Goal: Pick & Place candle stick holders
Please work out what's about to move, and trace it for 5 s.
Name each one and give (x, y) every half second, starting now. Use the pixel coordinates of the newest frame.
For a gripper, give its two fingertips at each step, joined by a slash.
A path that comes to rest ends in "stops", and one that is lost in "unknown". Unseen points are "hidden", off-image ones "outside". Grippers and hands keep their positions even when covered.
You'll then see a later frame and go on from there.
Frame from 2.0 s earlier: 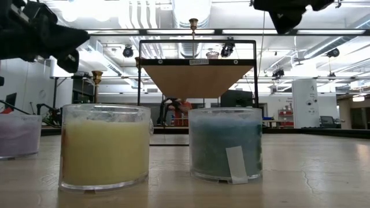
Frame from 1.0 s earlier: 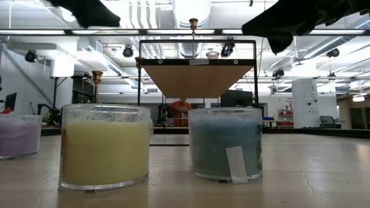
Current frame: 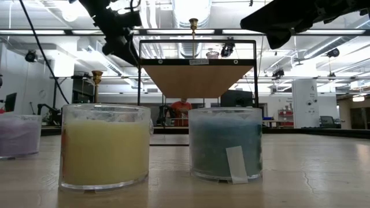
robot's left gripper: (137, 56)/(136, 62) (139, 50)/(138, 56) (139, 51)/(139, 55) (130, 56)/(135, 56) (132, 69)/(137, 69) (134, 71)/(139, 70) (136, 70)/(141, 70) (138, 70)/(139, 70) (139, 71)/(139, 71) (134, 76)/(137, 76) (135, 72)/(141, 72)
robot's right gripper: (241, 25)/(241, 25) (242, 27)/(242, 27) (243, 29)/(243, 29) (245, 34)/(245, 34) (244, 31)/(244, 31) (244, 31)/(244, 31) (243, 32)/(243, 32) stops

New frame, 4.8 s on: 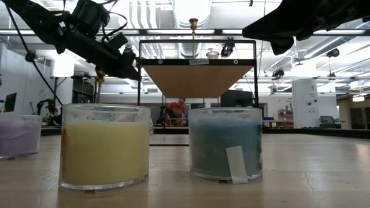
tall brass candlestick holder: (138, 102) (139, 102) (138, 101) (133, 94) (134, 56) hidden hidden hidden (190, 41) stops
robot's left gripper: (135, 74)/(140, 74) (138, 72)/(144, 71) (140, 71)/(142, 71) (140, 61)/(141, 61) (135, 22)/(136, 21) outside (181, 12)/(181, 11) (187, 24)/(188, 23) (189, 25)/(190, 24) (188, 35)/(189, 34) (181, 37)/(183, 33)

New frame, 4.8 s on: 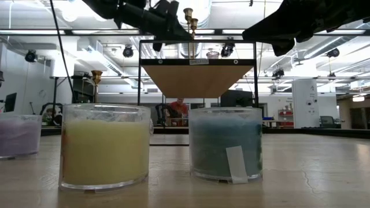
brass candlestick holder: (95, 110) (95, 110) (95, 110) (95, 110) (95, 110) (95, 110) (95, 110) (96, 109) (105, 86) (117, 57) (128, 28)
robot's left gripper: (186, 38)/(188, 36) (166, 32)/(169, 28) (127, 31)/(129, 26) (98, 53)/(101, 51) (87, 74)/(92, 74) (93, 82)/(99, 83) (97, 81)/(104, 83) (103, 79)/(106, 80) (110, 71)/(113, 71) (123, 39)/(125, 37) (140, 10)/(141, 6)

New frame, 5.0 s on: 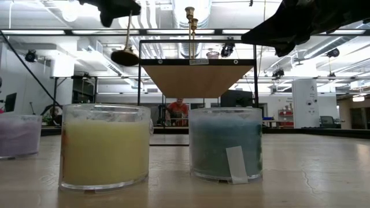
brass candlestick holder: (128, 28) (149, 31) (170, 35) (191, 38) stops
robot's left gripper: (140, 10)/(141, 6) (170, 10)/(171, 7) (186, 20)/(187, 18) (195, 24)/(196, 22) (195, 26)/(196, 24) (192, 32)/(194, 27) (179, 24)/(181, 18) (135, 33)/(140, 36) (135, 70)/(136, 72) (142, 91)/(141, 93) (141, 100)/(142, 103)
robot's right gripper: (242, 40)/(242, 40) (242, 40)/(242, 40) (242, 40)/(242, 40) (242, 41)/(242, 41) (243, 42)/(243, 42) (243, 42)/(243, 42) (243, 42)/(243, 42) (243, 43)/(243, 43) (243, 42)/(243, 42) (243, 42)/(243, 42) (247, 52)/(247, 52)

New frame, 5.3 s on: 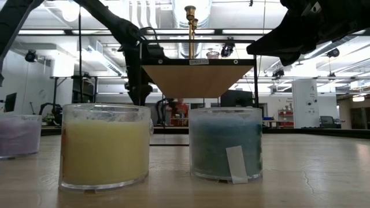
pink ribbed glass candle holder: (143, 131) (143, 131) (143, 131) (143, 131) hidden hidden hidden hidden (120, 109) (112, 79) (108, 32)
robot's left gripper: (138, 106)/(141, 108) (141, 106)/(145, 107) (143, 108)/(148, 108) (137, 112)/(141, 114) (130, 111)/(133, 114) (128, 112)/(129, 114) (125, 112)/(126, 114) (124, 111)/(124, 112) (119, 90)/(119, 90) (112, 59)/(112, 59) (110, 18)/(110, 17)
robot's right gripper: (247, 51)/(247, 51) (247, 51)/(247, 51) (247, 51)/(247, 51) (246, 51)/(246, 51) (246, 50)/(246, 50) (246, 49)/(246, 49) (246, 49)/(246, 49) (246, 48)/(246, 48) (246, 48)/(246, 48) (244, 40)/(244, 40) outside

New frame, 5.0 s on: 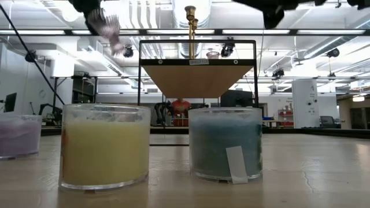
pink ribbed glass candle holder: (108, 32) (131, 4) hidden hidden hidden hidden hidden hidden hidden hidden hidden
robot's left gripper: (110, 18)/(110, 17) outside outside outside outside outside outside outside outside outside outside
robot's right gripper: outside outside (197, 3)/(197, 3) (193, 12)/(193, 12) outside outside outside outside outside outside outside

